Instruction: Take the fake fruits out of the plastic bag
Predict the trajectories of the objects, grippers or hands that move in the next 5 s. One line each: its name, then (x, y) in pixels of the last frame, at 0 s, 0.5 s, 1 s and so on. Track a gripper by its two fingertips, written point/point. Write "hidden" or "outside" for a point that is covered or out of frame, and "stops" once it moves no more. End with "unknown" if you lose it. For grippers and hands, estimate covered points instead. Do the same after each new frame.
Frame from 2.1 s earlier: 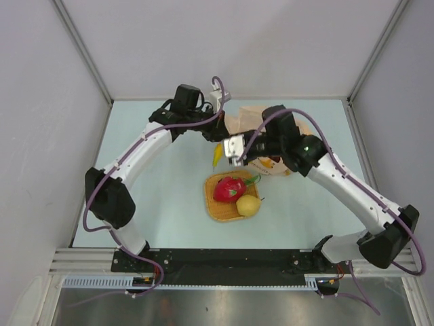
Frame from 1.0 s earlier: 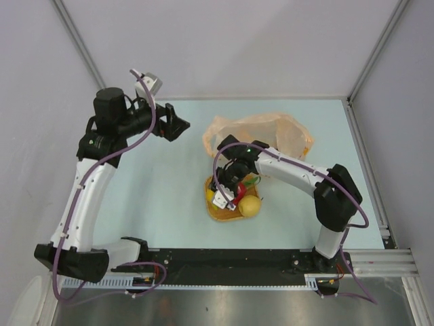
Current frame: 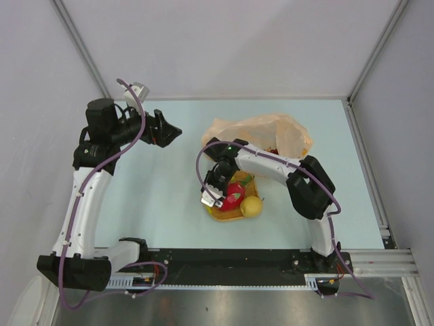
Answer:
robot's left gripper: (162, 122)/(180, 130) (163, 123)/(181, 130) (162, 124)/(180, 129) (174, 176)/(174, 176) (190, 190)/(190, 190) (205, 198)/(205, 198) (206, 190)/(206, 190) (201, 188)/(201, 188) (207, 192)/(207, 192) (184, 181)/(194, 184) (202, 148)/(215, 157)
robot's right gripper: (210, 197)/(203, 193) (212, 194)/(203, 189) (214, 191)/(202, 183) (185, 155)/(178, 130) (214, 123)/(232, 100) (252, 121)/(274, 109) (260, 119)/(282, 109) (263, 121)/(284, 110) (269, 125)/(291, 114) (270, 131)/(291, 114) (262, 153)/(277, 135)

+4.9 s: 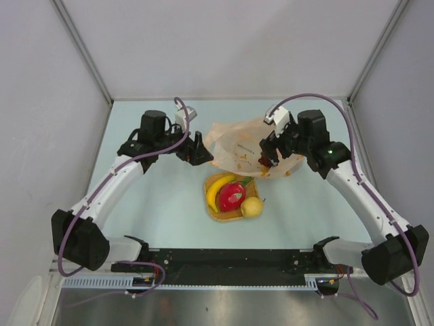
translucent peach plastic bag: (258, 147) (258, 149) (261, 126) (268, 86) (255, 141) (261, 141) (260, 141) (262, 142) (259, 133) stops
bunch of dark red grapes: (269, 158) (269, 160) hidden (260, 81) hidden (254, 141) hidden (254, 137) (260, 136) (264, 135) (256, 140)
robot's left gripper: (200, 149)/(213, 157) (214, 149)/(214, 149) (221, 91)/(221, 91) (215, 75)/(215, 75) (223, 154)/(223, 154) (221, 137)/(221, 137) (222, 136)/(222, 136) (224, 131)/(224, 131) stops
robot's right gripper: (262, 153)/(277, 135) (278, 182)/(291, 165) (288, 134)/(303, 117) (304, 94)/(327, 79) (298, 163)/(315, 148) (264, 166)/(272, 152) (259, 155)/(261, 139) (260, 154)/(259, 144) (253, 132)/(251, 117) (252, 128)/(252, 125) (252, 128)/(252, 128)

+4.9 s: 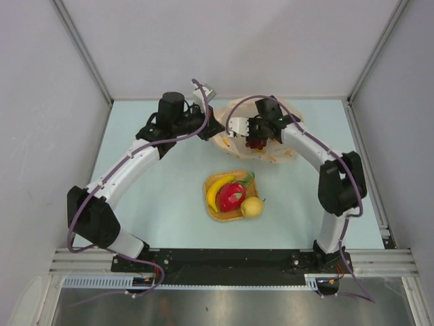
bunch of dark red grapes: (256, 141) (255, 134) (250, 151) (246, 168) (246, 172) (247, 174) (248, 180) (248, 185) (243, 181) (236, 179) (229, 177)
robot's right gripper: (253, 131)/(253, 131) (250, 116)/(250, 116) (242, 130)/(242, 130) (251, 149)/(251, 149) (256, 158)/(256, 158) (251, 161)/(251, 161) (248, 171)/(248, 171) (246, 181)/(246, 181) (240, 168)/(240, 168) (223, 168)/(223, 168) (213, 169)/(213, 169)

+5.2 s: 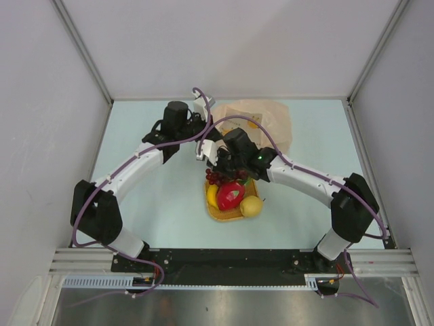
translucent peach plastic bag: (253, 131) (253, 131) (252, 133) (249, 137) (252, 138) (282, 127) stops
bunch of dark red grapes: (227, 176) (226, 177) (223, 174) (222, 168) (221, 164) (221, 164) (221, 164) (222, 163) (224, 159) (230, 163) (234, 171)
robot's left gripper: (222, 136)/(222, 136) (222, 136)/(222, 136) (222, 136)/(222, 136) (215, 132)/(229, 141) (185, 132)/(201, 142) (193, 156)/(206, 160) (203, 160)/(209, 161) (214, 153)/(214, 153) (222, 146)/(222, 146) (235, 147)/(235, 147) (234, 159)/(234, 159)
robot's right gripper: (213, 170)/(213, 170) (212, 177)/(214, 168) (210, 171)/(216, 149) (226, 153)/(236, 133) (253, 139)/(268, 125) (271, 114)/(289, 102) (259, 113)/(277, 96) (262, 115)/(280, 100) (267, 116)/(285, 102) (271, 122)/(289, 109) (272, 125)/(290, 111)

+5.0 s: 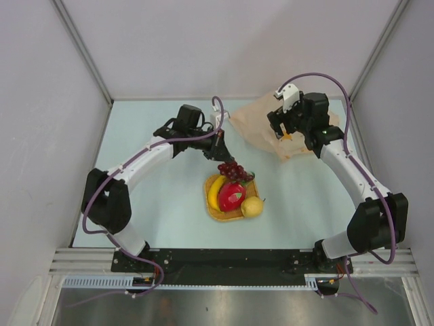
yellow banana: (216, 190) (216, 190) (216, 191) (216, 192) (216, 193) (216, 194) (216, 194) (216, 194) (216, 194) (216, 195) (216, 200)
bunch of dark red grapes: (235, 172) (229, 177) (224, 181) (222, 182) (221, 179) (218, 176) stops
robot's left gripper: (233, 160)/(233, 160) (229, 169)/(229, 169) (224, 176)/(228, 180) (221, 178)/(227, 183) (218, 176)/(225, 182) (219, 178)/(220, 179) (219, 179)/(219, 179) (217, 160)/(223, 168) (202, 163)/(213, 173) (209, 173)/(210, 174) (212, 168)/(212, 168)

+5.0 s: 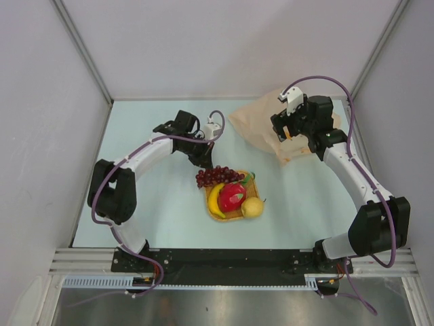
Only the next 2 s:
robot's left gripper: (212, 168)/(212, 168) (210, 172)/(210, 172) (205, 171)/(212, 176) (199, 156)/(213, 166) (172, 114)/(193, 123)
robot's right gripper: (274, 128)/(293, 114) (274, 128)/(293, 115) (274, 128)/(293, 115) (268, 130)/(288, 115) (244, 146)/(265, 131)

